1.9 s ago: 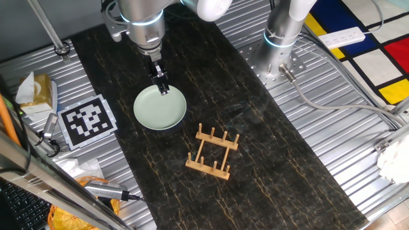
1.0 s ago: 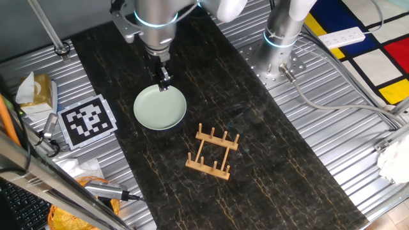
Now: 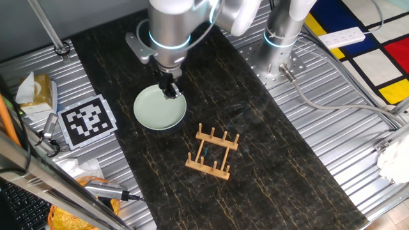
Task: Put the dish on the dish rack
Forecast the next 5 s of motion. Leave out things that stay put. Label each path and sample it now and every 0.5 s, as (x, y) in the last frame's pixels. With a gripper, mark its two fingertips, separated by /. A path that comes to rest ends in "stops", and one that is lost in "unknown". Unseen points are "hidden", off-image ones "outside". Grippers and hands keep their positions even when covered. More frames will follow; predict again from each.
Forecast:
gripper: (167, 97)/(167, 97) (172, 98)/(172, 98) (185, 108)/(185, 107) (195, 110)/(191, 106) (197, 111)/(193, 108) (187, 106)/(183, 102) (175, 105)/(171, 101) (152, 105)/(152, 105) (152, 104)/(150, 102) (150, 102)/(150, 102) (156, 104)/(151, 102)

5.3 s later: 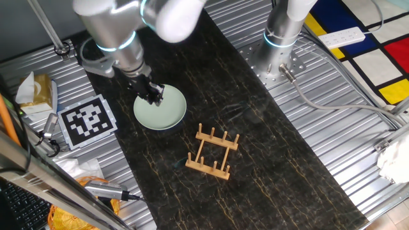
gripper: (157, 103)/(152, 102) (154, 96)/(153, 96) (156, 95)/(152, 93) (156, 96)/(151, 93) (158, 97)/(148, 90) (149, 94)/(144, 91) (139, 91)/(134, 89) (141, 94)/(134, 91) (140, 92)/(136, 90) stops

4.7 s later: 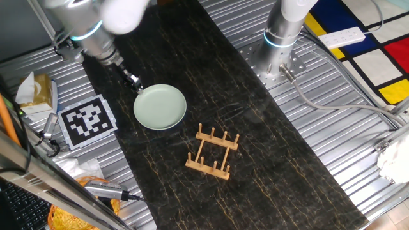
pale green dish: (160, 107) (160, 107) (160, 107) (160, 107) (160, 107) (160, 105) (160, 103) (160, 99) (162, 98) (168, 99) (172, 99)
gripper: (140, 92)/(137, 91) (141, 96)/(138, 95) (142, 95)/(138, 94) (142, 95)/(138, 94) (142, 96)/(138, 95) (140, 95)/(140, 95) (139, 93)/(138, 93) (139, 87)/(138, 87) (139, 83)/(139, 83) (146, 83)/(146, 83) (152, 80)/(151, 80)

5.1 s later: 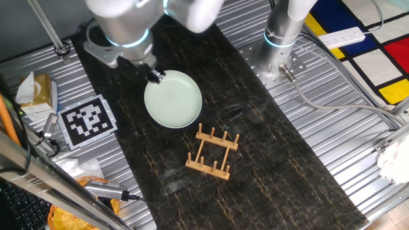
pale green dish: (173, 99) (173, 99) (173, 98) (173, 97) (173, 96) (175, 99) (177, 104) (179, 112) hidden (175, 114) (173, 113)
gripper: (152, 80)/(152, 80) (151, 80)/(151, 80) (151, 80)/(150, 80) (150, 81)/(150, 80) (151, 80)/(150, 80) (151, 79)/(151, 79) (151, 85)/(151, 85) (155, 89)/(155, 89) (159, 98)/(158, 97) stops

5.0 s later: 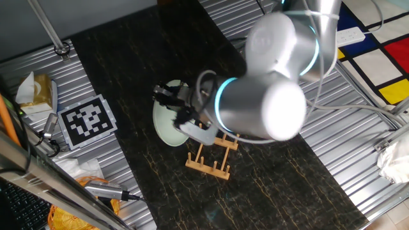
pale green dish: (173, 113) (173, 112) (174, 114) (174, 112) (181, 114) (196, 121) (202, 123) (200, 122) (204, 125) (210, 128) (208, 127)
gripper: (156, 97)/(156, 97) (156, 97)/(155, 97) (156, 97)/(156, 97) (157, 98)/(156, 97) (168, 103)/(167, 103) (184, 111)/(184, 111) (189, 111)/(189, 111) (189, 110)/(188, 110) (191, 112)/(191, 112) (200, 118)/(200, 117) (198, 118)/(198, 118)

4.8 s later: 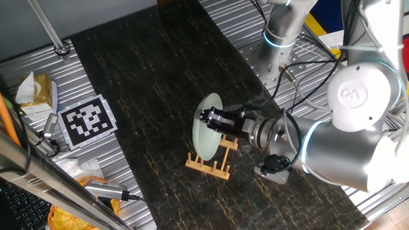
pale green dish: (208, 127) (208, 129) (206, 131) (205, 131) (205, 133) (204, 134) (204, 134) (205, 135) (206, 136) stops

